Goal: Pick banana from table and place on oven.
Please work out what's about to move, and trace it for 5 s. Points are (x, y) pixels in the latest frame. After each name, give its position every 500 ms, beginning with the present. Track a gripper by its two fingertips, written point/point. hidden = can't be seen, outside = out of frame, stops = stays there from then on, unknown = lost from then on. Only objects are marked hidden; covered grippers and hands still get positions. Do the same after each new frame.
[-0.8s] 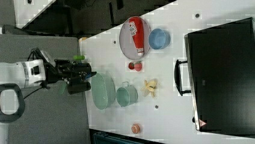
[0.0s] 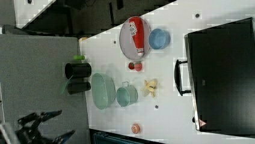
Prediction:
plush peeled banana: (149, 88) (149, 88) (149, 88) (149, 88) (149, 88) (149, 88) (139, 84) (121, 78) (104, 80) (100, 83) (145, 85)
black robot gripper: (62, 111)/(75, 131) (106, 90)/(117, 104) (124, 83)/(134, 95) (135, 81)/(144, 92) (142, 81)/(150, 92) (144, 86)/(150, 92) (135, 85)/(140, 88) (117, 79)/(123, 82) (99, 81)/(106, 84) (93, 85)/(100, 88) (138, 88)/(146, 92)

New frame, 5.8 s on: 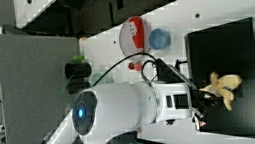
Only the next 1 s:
plush peeled banana: (222, 88) (224, 84) (226, 80)
black robot gripper: (213, 94)/(222, 98) (172, 83)/(186, 92) (133, 73)/(153, 86)

